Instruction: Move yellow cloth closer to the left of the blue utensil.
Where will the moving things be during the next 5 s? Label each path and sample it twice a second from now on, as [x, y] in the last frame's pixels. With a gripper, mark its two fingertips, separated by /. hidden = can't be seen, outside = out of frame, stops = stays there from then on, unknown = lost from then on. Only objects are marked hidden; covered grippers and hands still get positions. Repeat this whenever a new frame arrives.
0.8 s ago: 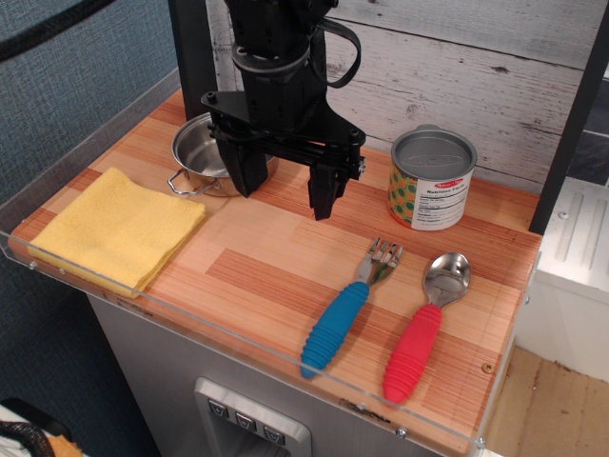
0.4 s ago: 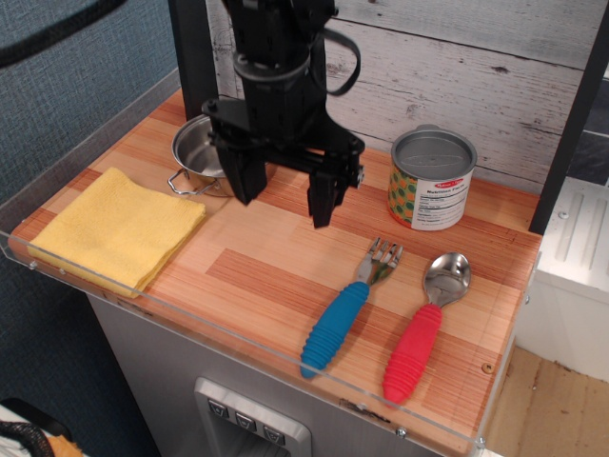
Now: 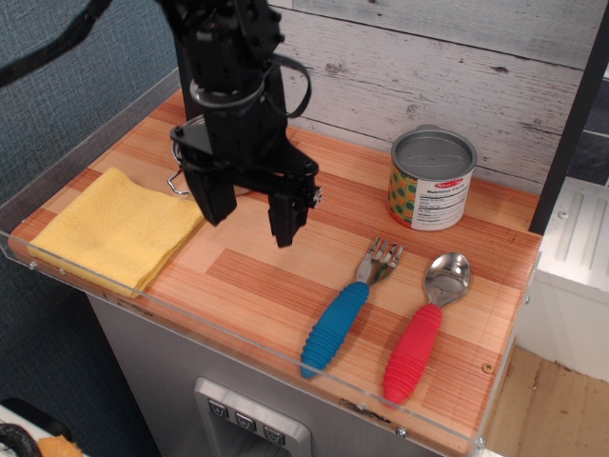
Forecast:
yellow cloth: [118, 231] [118, 231] [118, 231] [118, 231] [118, 231] [128, 236] [145, 245] [192, 263] [230, 274] [242, 273] [241, 272]
black robot gripper: [216, 224]/[284, 247] [159, 224]/[212, 241] [103, 225]/[140, 236] [87, 228]/[107, 234] [96, 235]/[105, 239] [109, 245]/[118, 249] [127, 253]/[136, 257] [172, 269]/[182, 273] [209, 279]/[219, 283] [222, 279]/[232, 283] [217, 279]/[234, 285]

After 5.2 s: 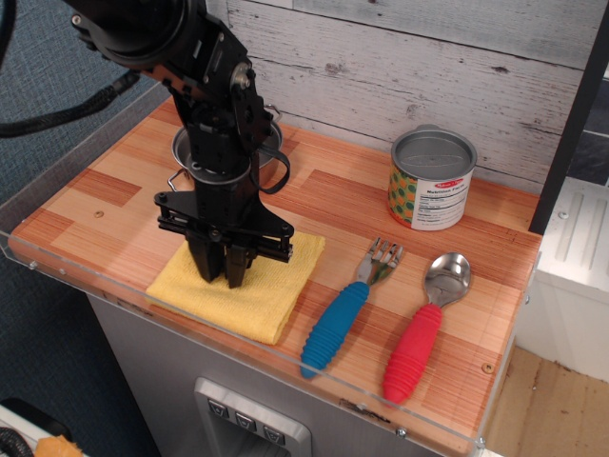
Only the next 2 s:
black robot gripper: [209, 281]/[233, 288] [189, 251]/[249, 266] [192, 200]/[262, 216] [222, 136]/[291, 150] [276, 106]/[345, 120]

